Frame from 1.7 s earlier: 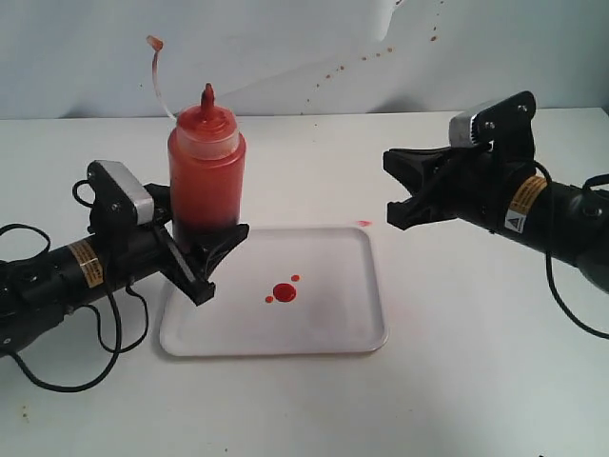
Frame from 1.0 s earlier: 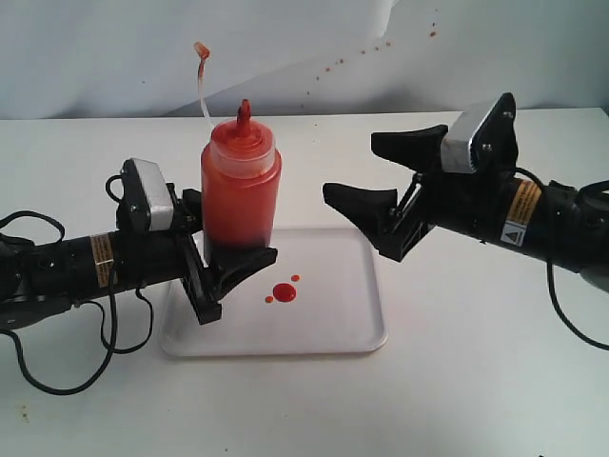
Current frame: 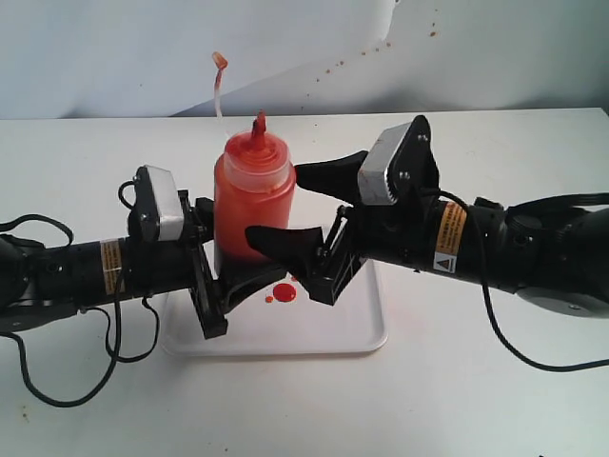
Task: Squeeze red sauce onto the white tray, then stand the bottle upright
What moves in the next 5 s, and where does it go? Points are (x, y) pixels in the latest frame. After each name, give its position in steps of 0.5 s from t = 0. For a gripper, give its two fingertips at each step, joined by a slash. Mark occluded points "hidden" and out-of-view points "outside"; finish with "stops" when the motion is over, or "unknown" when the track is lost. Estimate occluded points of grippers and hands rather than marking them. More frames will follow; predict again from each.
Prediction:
red sauce squeeze bottle: (254, 206) (260, 207) (266, 209) (269, 210) (269, 210) (269, 210) (275, 210) (297, 192) (313, 148) (287, 114) (283, 143)
robot's left gripper: (266, 218)/(287, 266) (281, 228)/(299, 279) (280, 225)/(300, 275) (280, 223)/(300, 273) (280, 222)/(300, 272) (280, 222)/(300, 272) (276, 214)/(301, 269) (265, 190)/(303, 256) (213, 165)/(271, 202) (163, 164)/(230, 176) (153, 165)/(221, 173)
robot's right gripper: (248, 234)/(293, 177) (237, 238)/(276, 187) (238, 235)/(275, 186) (238, 233)/(275, 185) (238, 232)/(275, 185) (238, 232)/(275, 184) (240, 228)/(278, 182) (253, 210)/(294, 170) (289, 147)/(337, 122) (261, 128)/(304, 109) (260, 145)/(301, 127)

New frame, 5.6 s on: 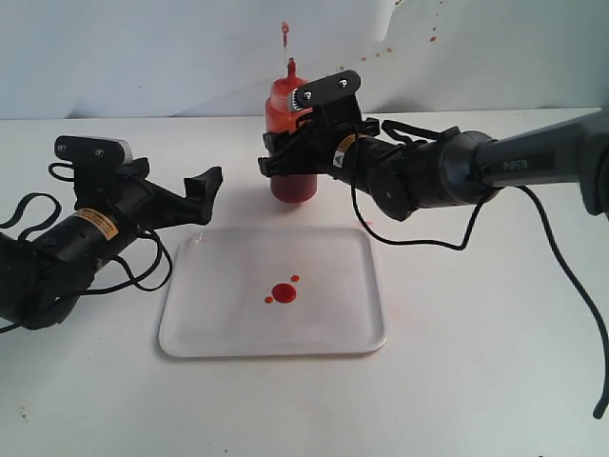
red sauce squeeze bottle: (292, 138) (292, 142) (275, 157) stops
robot's left gripper: (153, 165)/(221, 173) (153, 165)/(221, 173) (153, 165)/(222, 173) (153, 165)/(222, 173) (153, 165)/(222, 173) (154, 163)/(222, 171) (155, 163)/(223, 171) (152, 167)/(221, 175) (148, 210)/(194, 228) (121, 284)/(121, 284) (73, 270)/(73, 270)
robot's right gripper: (269, 138)/(311, 123) (276, 148)/(317, 137) (254, 156)/(294, 141) (241, 161)/(303, 137) (255, 166)/(317, 137) (265, 189)/(326, 156) (272, 201)/(332, 163) (310, 179)/(355, 146) (399, 125)/(399, 125) (423, 123)/(423, 123) (453, 180)/(453, 180)

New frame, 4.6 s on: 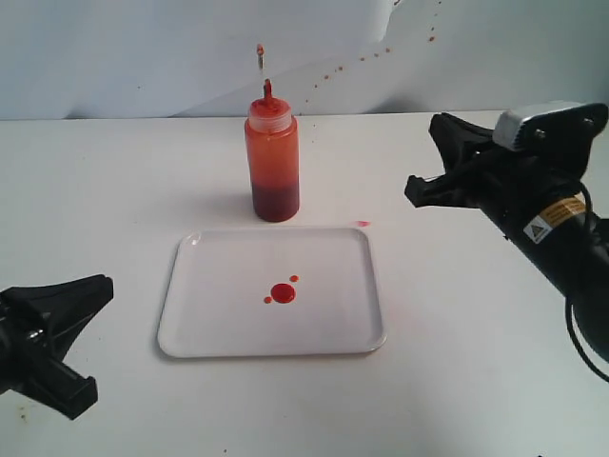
robot's left gripper: (109, 285)/(109, 285) (72, 271)/(72, 271) (72, 271)/(72, 271) (69, 272)/(69, 272) outside outside outside outside outside outside outside
robot's right gripper: (436, 123)/(436, 123) (454, 179)/(454, 179) stops

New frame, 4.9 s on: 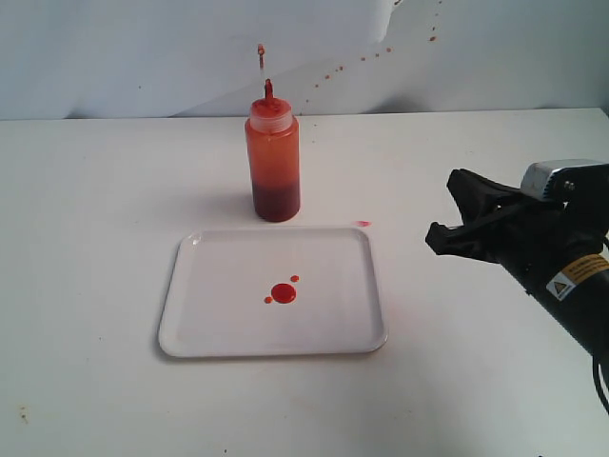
robot's right gripper: (454, 178)/(454, 178) (454, 178)/(454, 178) (454, 178)/(454, 178) (454, 178)/(454, 178) (459, 164)/(459, 164) (491, 103)/(491, 103) (512, 72)/(512, 72) (558, 32)/(558, 32) (569, 104)/(569, 104) outside outside

